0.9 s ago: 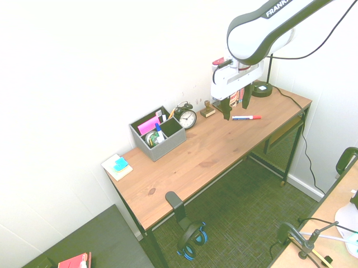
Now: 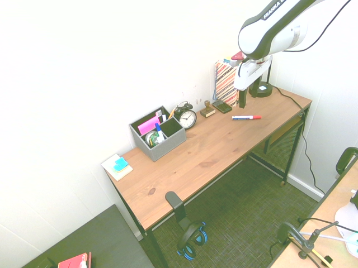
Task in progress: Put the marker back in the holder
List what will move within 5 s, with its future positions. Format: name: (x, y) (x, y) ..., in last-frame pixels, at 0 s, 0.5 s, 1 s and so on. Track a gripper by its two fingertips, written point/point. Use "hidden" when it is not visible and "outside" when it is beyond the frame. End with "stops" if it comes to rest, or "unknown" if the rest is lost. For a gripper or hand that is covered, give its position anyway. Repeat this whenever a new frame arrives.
white marker with red cap: (247, 118) (247, 118) (247, 118) (247, 118) (247, 118) (247, 118) (245, 114) (238, 101) (219, 102) (184, 116) (172, 119)
robot gripper: (242, 108)/(254, 97) (251, 108)/(262, 97) (255, 119)/(258, 106) (252, 124)/(255, 110) (249, 124)/(253, 111) (251, 123)/(253, 116) (249, 117)/(251, 113) (241, 105)/(245, 101) (220, 106)/(226, 103) (182, 117)/(188, 116) (169, 118)/(174, 119)

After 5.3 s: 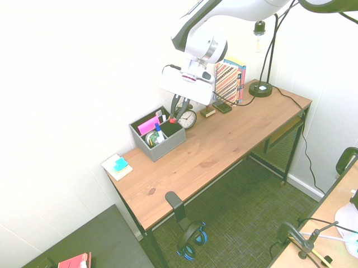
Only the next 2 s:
white marker with red cap: (175, 121) (171, 124) (169, 128) (170, 131) (171, 135)
robot gripper: (171, 120)/(176, 122) (166, 122)/(171, 125) (167, 121)/(175, 122) (178, 112)/(193, 112) (189, 103)/(211, 102)

